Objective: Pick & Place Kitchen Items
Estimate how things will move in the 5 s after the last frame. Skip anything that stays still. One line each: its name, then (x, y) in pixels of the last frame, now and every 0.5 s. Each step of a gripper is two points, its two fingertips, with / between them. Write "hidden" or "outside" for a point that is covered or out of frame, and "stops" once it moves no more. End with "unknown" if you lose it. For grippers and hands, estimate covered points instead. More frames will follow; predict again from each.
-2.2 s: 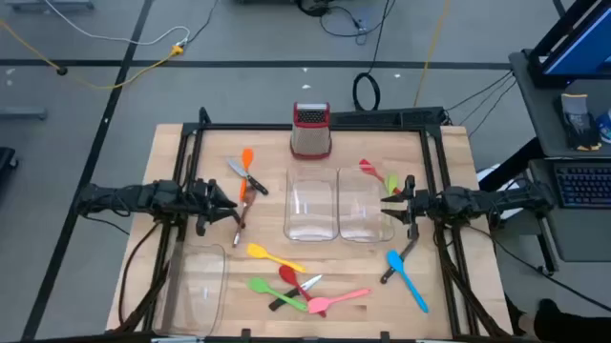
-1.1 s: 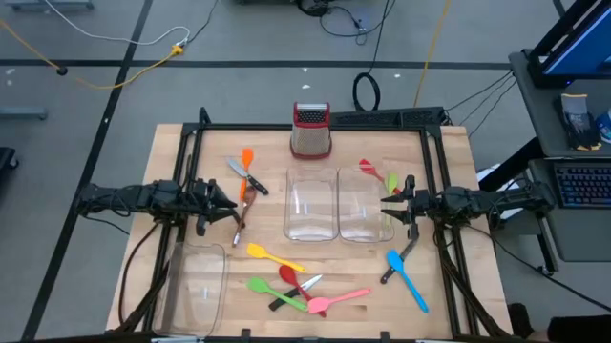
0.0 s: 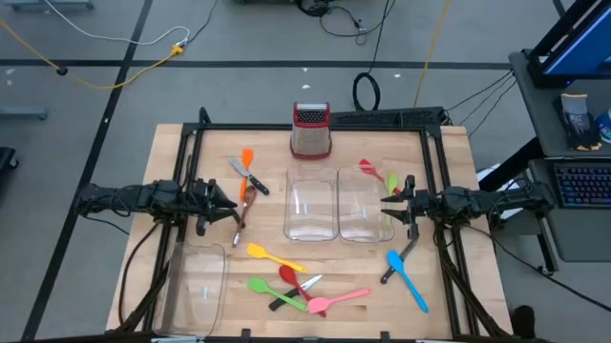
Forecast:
robot's left gripper: (238, 206)/(237, 213) (238, 206)/(237, 213) (238, 206)/(237, 213) (238, 206)/(237, 213) (238, 206)/(237, 213) (238, 204)/(237, 212) (238, 202)/(237, 210) (234, 185)/(234, 192) stops
robot's right gripper: (381, 209)/(381, 201) (381, 209)/(381, 201) (381, 209)/(381, 201) (381, 209)/(381, 201) (381, 209)/(381, 201) (381, 209)/(381, 201) (381, 209)/(381, 201) (381, 208)/(381, 200) (385, 202)/(385, 195) (386, 202)/(385, 194) (386, 197)/(385, 189)

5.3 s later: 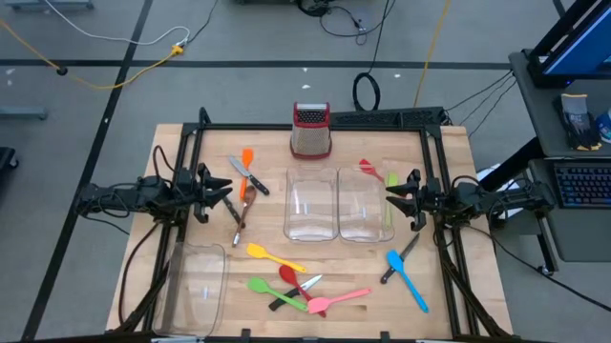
robot's left gripper: (233, 182)/(233, 189) (233, 181)/(233, 188) (244, 187)/(245, 193) (255, 195)/(257, 202) (259, 205)/(260, 212) (258, 190)/(260, 197) (256, 183)/(259, 189) (247, 172)/(252, 177) (250, 181)/(255, 185) (244, 200)/(249, 204) (243, 211)/(249, 215)

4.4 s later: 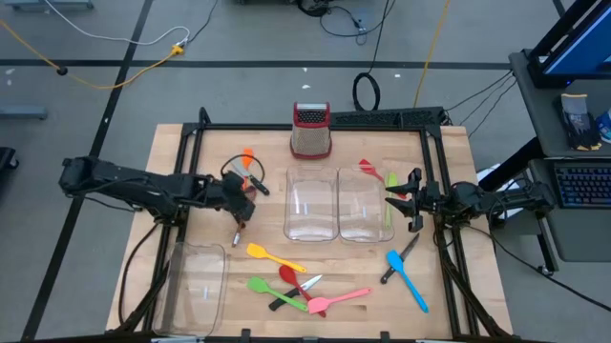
brown wooden spoon: (244, 213) (244, 213) (244, 213) (245, 213) (245, 213) (247, 208) (249, 200) (253, 196) (269, 207) (285, 219) (296, 201)
robot's left gripper: (245, 198)/(251, 202) (244, 209)/(249, 213) (243, 212)/(249, 216) (238, 210)/(250, 219) (240, 208)/(248, 215) (243, 206)/(245, 207) (247, 197)/(248, 198) (263, 195)/(263, 195) (282, 217)/(282, 218) (291, 219)/(291, 219) (299, 189)/(299, 190)

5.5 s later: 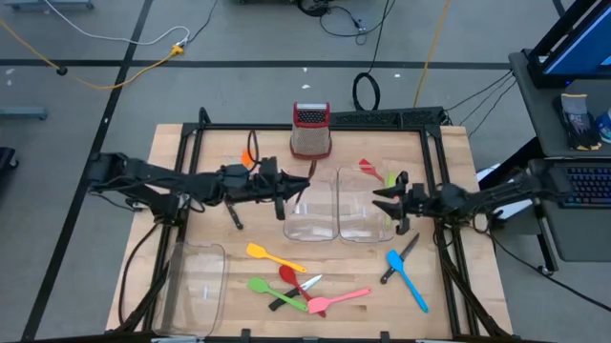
brown wooden spoon: (306, 182) (324, 181) (335, 180) (335, 183) (336, 186) (334, 185) (333, 186) (336, 183) (349, 188) (358, 193) (361, 198)
robot's left gripper: (311, 181)/(311, 182) (334, 180)/(335, 181) (339, 182)/(339, 183) (339, 184)/(339, 185) (338, 188)/(339, 189) (338, 187)/(338, 188) (336, 184)/(338, 190) (331, 177)/(334, 185) (319, 178)/(321, 186) (311, 178)/(314, 186) (303, 177)/(305, 184)
robot's right gripper: (371, 201)/(371, 193) (351, 205)/(353, 192) (334, 202)/(339, 182) (322, 198)/(328, 178) (321, 194)/(326, 179) (323, 188)/(324, 186) (323, 189)/(323, 187) (327, 189)/(327, 187) (343, 197)/(343, 196) (352, 204)/(353, 203) (357, 206)/(358, 206)

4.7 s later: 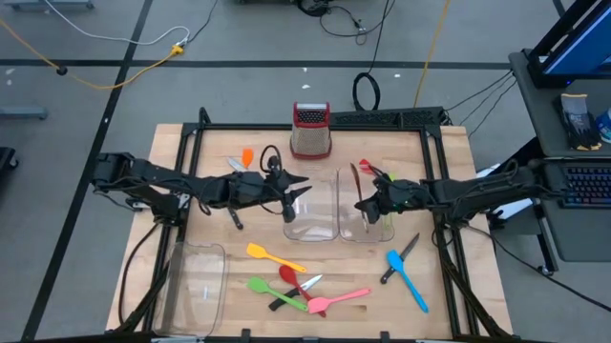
brown wooden spoon: (360, 195) (362, 200) (364, 198) (363, 205) (360, 210) (360, 210) (360, 210) (360, 212) (358, 212) stops
robot's left gripper: (309, 179)/(311, 187) (301, 176)/(304, 184) (301, 177)/(304, 185) (301, 179)/(303, 187) (302, 183)/(304, 191) (302, 183)/(304, 191) (302, 184)/(304, 191) (302, 184)/(304, 191) (302, 184)/(303, 192) (302, 184)/(303, 192) (302, 193)/(303, 201)
robot's right gripper: (355, 205)/(356, 205) (358, 210)/(359, 209) (360, 207)/(361, 207) (362, 213)/(363, 213) (358, 221)/(360, 221) (358, 220)/(359, 220) (358, 220)/(360, 220) (359, 221)/(361, 221) (357, 219)/(359, 218) (355, 218)/(359, 218) (353, 221)/(355, 220)

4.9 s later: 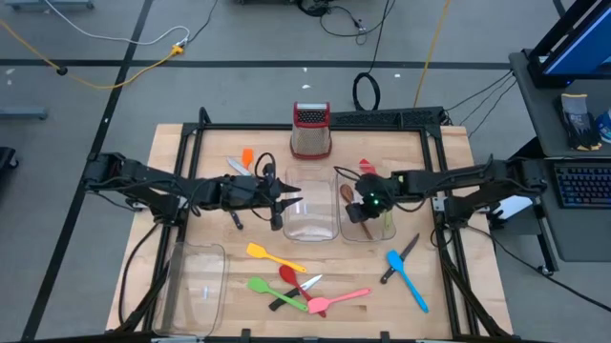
robot's left gripper: (302, 190)/(303, 198) (298, 201)/(299, 209) (276, 216)/(276, 223) (270, 225)/(270, 232) stops
robot's right gripper: (351, 220)/(354, 220) (362, 228)/(362, 228) (367, 229)/(367, 229) (371, 234)/(371, 234) (371, 238)/(371, 238) (372, 223)/(372, 223) (399, 173)/(399, 173) (420, 182)/(420, 182) (414, 188)/(416, 187) (406, 171)/(408, 171) (401, 161)/(403, 161)

